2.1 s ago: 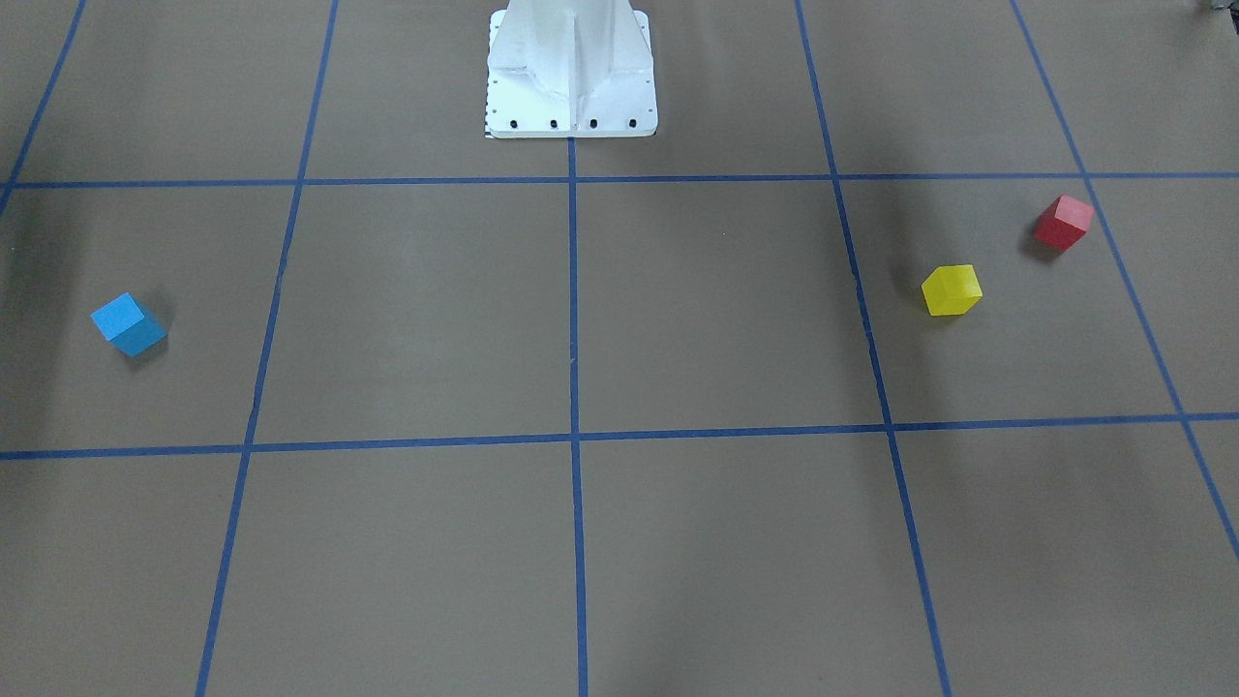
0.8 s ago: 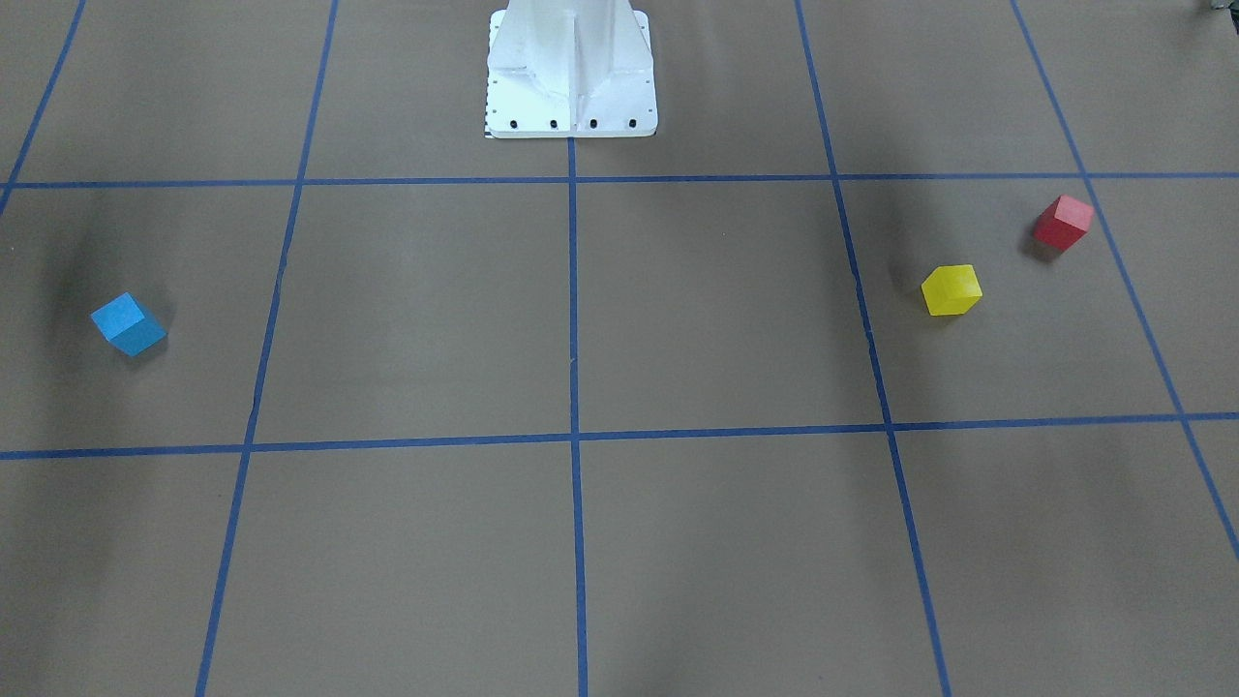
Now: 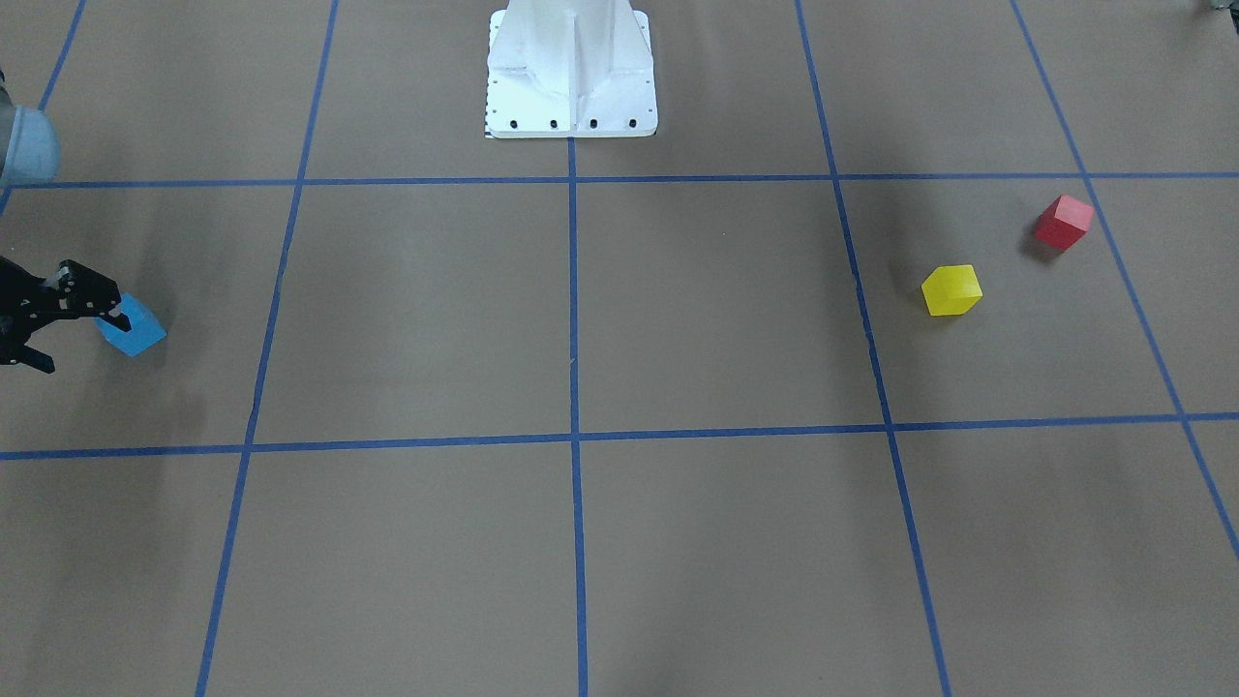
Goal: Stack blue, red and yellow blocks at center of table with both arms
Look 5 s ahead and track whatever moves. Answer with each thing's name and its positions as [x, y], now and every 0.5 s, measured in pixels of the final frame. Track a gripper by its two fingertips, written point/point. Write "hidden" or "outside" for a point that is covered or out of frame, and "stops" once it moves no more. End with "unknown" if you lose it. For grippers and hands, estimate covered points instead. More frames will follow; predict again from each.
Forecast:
blue block: [128, 325] [128, 325] [128, 325] [147, 337] [184, 360] [249, 374] [368, 369] [487, 364] [570, 358] stops
robot's right gripper: [128, 329]/[57, 368] [146, 318]/[78, 354] [161, 313]/[97, 348] [156, 323]/[113, 347] [157, 338]/[118, 359] [333, 382]/[287, 396] [543, 378]/[500, 382] [589, 363]/[550, 365] [595, 357]/[557, 360] [607, 356]/[546, 362] [611, 366]/[536, 373]

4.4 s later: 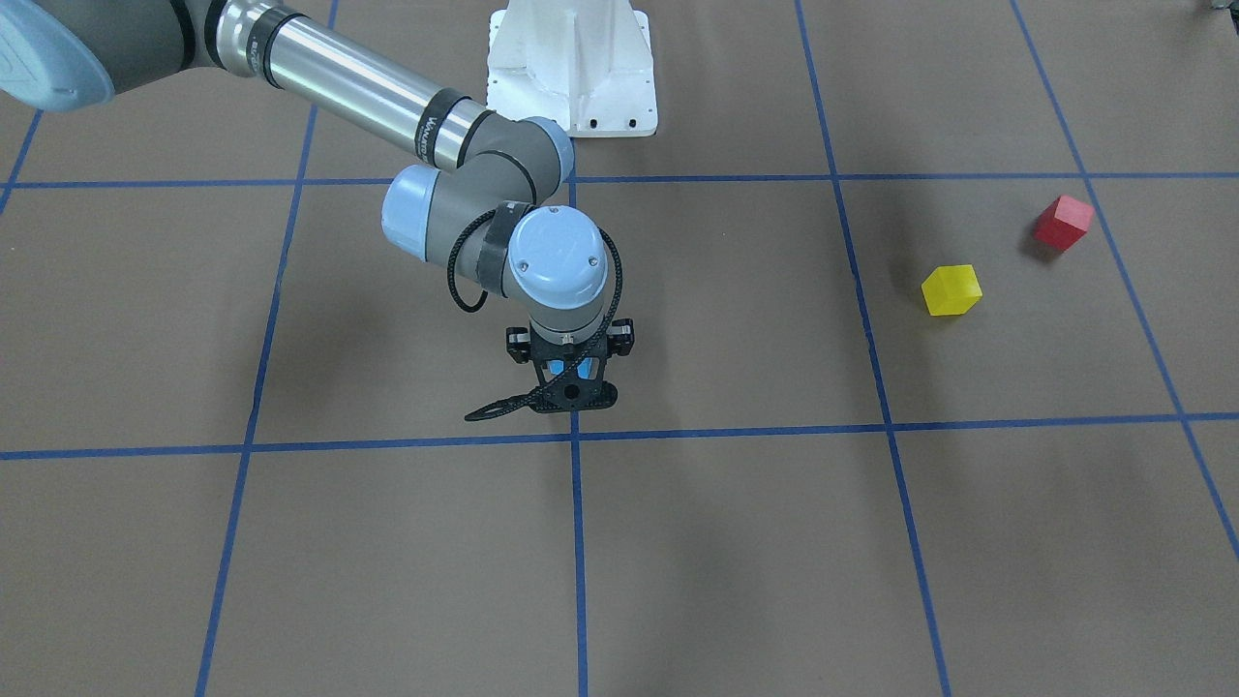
red block: [1063, 223] [1063, 223] [1063, 223] [1063, 223] [1063, 223] [1063, 223] [1063, 223] [1063, 223] [1062, 222] [1060, 220] [1025, 229]
robot's left gripper: outside outside outside [1218, 237]/[1155, 234] [1128, 231]/[1068, 213] [1102, 219]/[1044, 192] [1110, 221]/[1052, 196] [1110, 227]/[1052, 202] [1106, 231]/[1052, 208] [1090, 229]/[1057, 215] [1061, 220]/[1025, 207]
robot's right gripper: [601, 357]/[551, 362] [615, 362]/[543, 368] [551, 393]/[468, 396] [412, 425]/[324, 434] [344, 442]/[256, 453] [333, 444]/[245, 454] stops

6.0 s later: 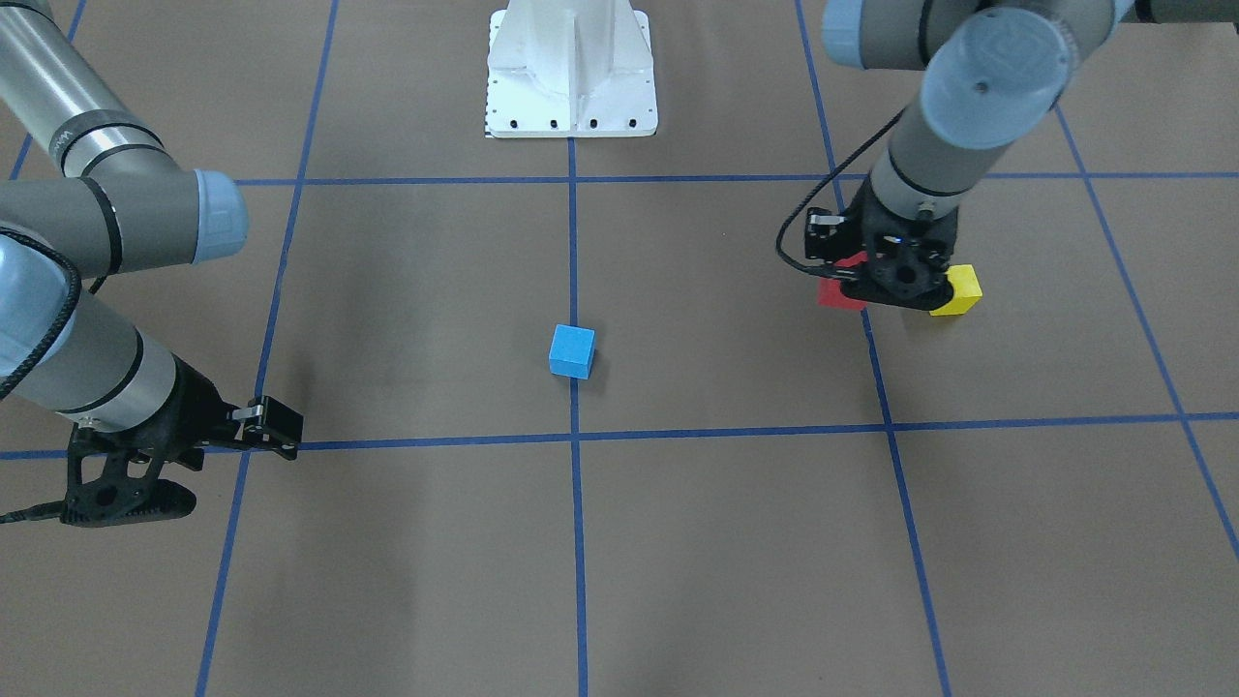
red block: [846, 281] [712, 307] [617, 323] [593, 321] [576, 324] [571, 335] stops
robot's left gripper: [876, 278]/[831, 270] [693, 311]/[650, 304] [634, 335]/[592, 328] [609, 324]/[569, 316] [598, 328]/[558, 320] [597, 338]/[557, 330] [596, 339]/[556, 330] [592, 338]/[552, 330] [591, 336]/[548, 328] [597, 334]/[527, 320] [607, 319]/[533, 308]
robot's right gripper: [295, 452]/[209, 464] [150, 479]/[56, 493] [51, 474]/outside [38, 468]/outside [36, 468]/outside [36, 468]/outside [36, 468]/outside [36, 468]/outside [36, 468]/outside [31, 470]/outside [23, 472]/outside

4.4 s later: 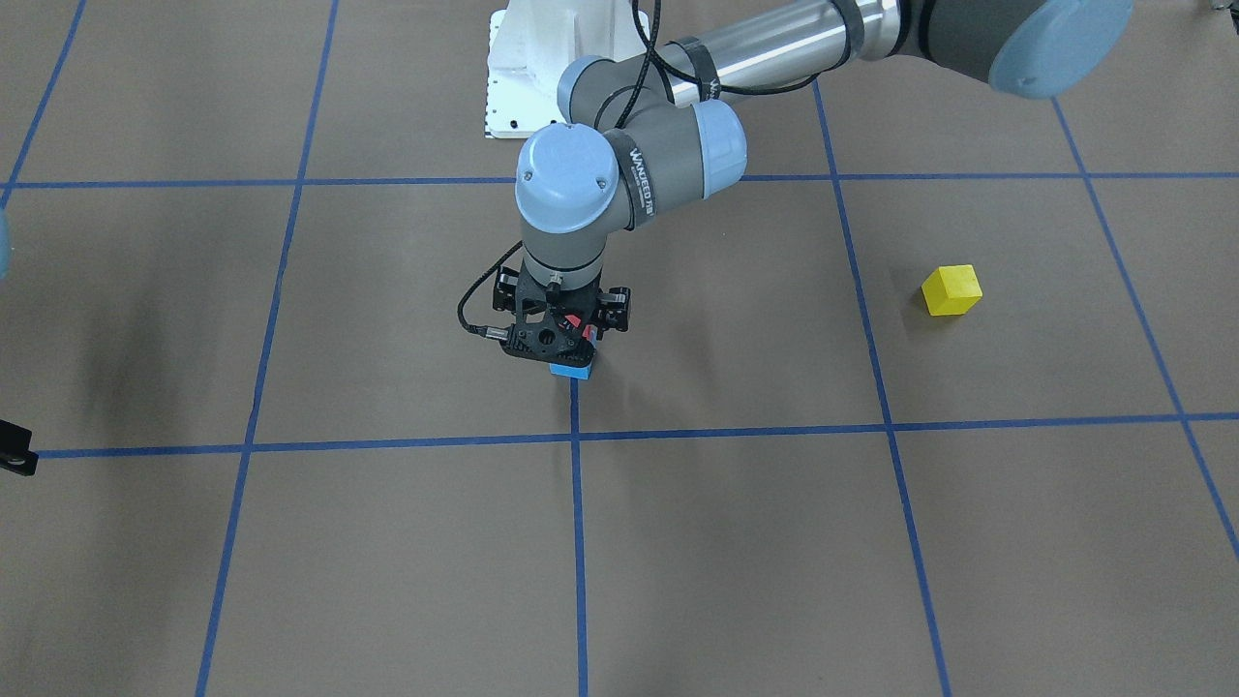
robot's left gripper: [597, 334]/[527, 321] [596, 325]/[523, 313] [731, 271]/[654, 265] [907, 231]/[835, 229] [978, 223]/[911, 226] [976, 254]/[912, 259] [984, 272]/[919, 272] [991, 279]/[926, 279] [987, 293]/[923, 294] [985, 299]/[924, 299] [971, 302]/[933, 301]

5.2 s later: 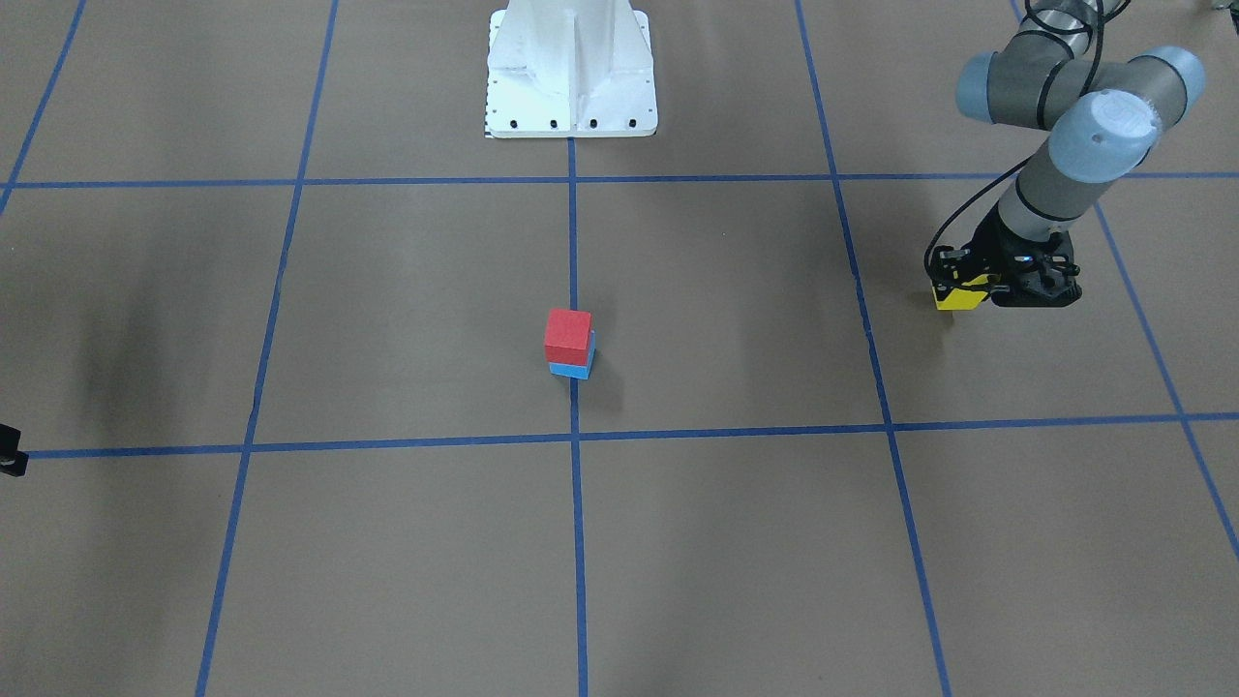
yellow block: [960, 287] [882, 294] [798, 301] [656, 308] [602, 313] [586, 317] [570, 321] stops
robot's left gripper: [977, 297]/[940, 297] [983, 285]/[943, 287] [820, 310]/[775, 309] [669, 328]/[622, 322] [608, 327]/[563, 320] [597, 328]/[553, 323] [594, 337]/[550, 332] [591, 334]/[549, 328] [591, 333]/[548, 327] [600, 331]/[525, 323] [602, 331]/[525, 324]

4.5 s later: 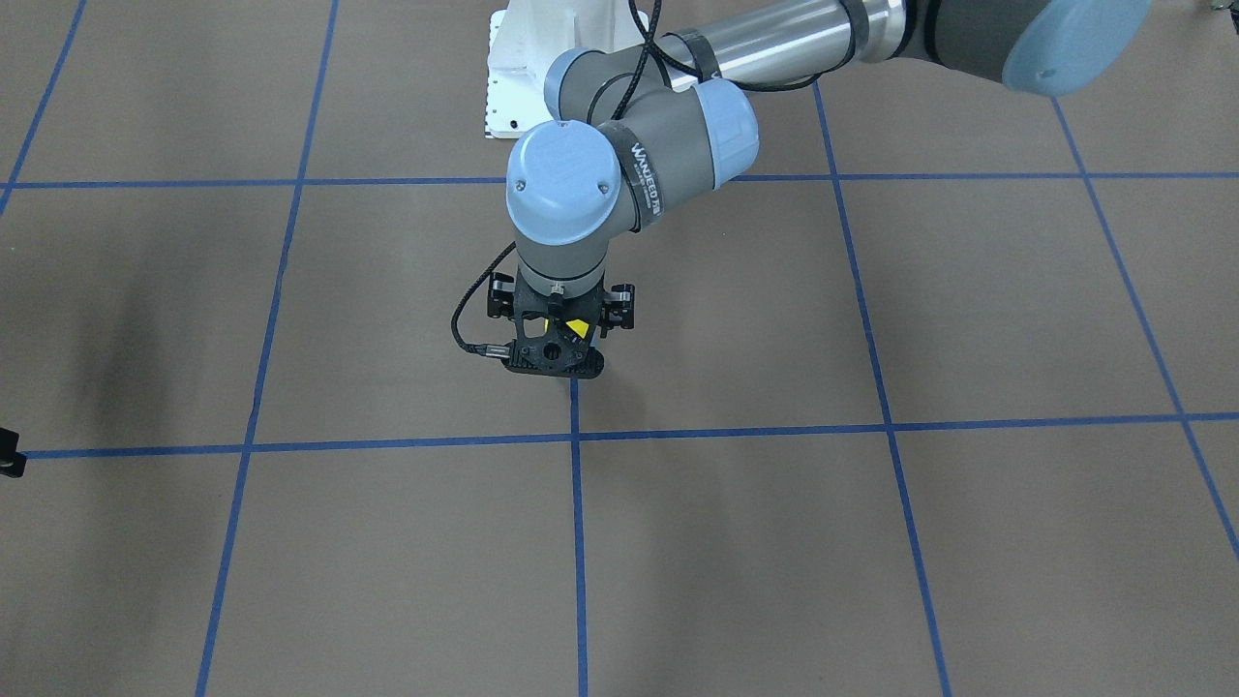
robot's left gripper: [600, 331]/[525, 323] [603, 331]/[526, 324] [741, 290]/[660, 280] [1063, 306]/[976, 290] outside/[1237, 264] outside outside outside outside outside outside
robot's right gripper: [21, 471]/outside [20, 472]/outside outside outside outside outside outside outside outside outside outside

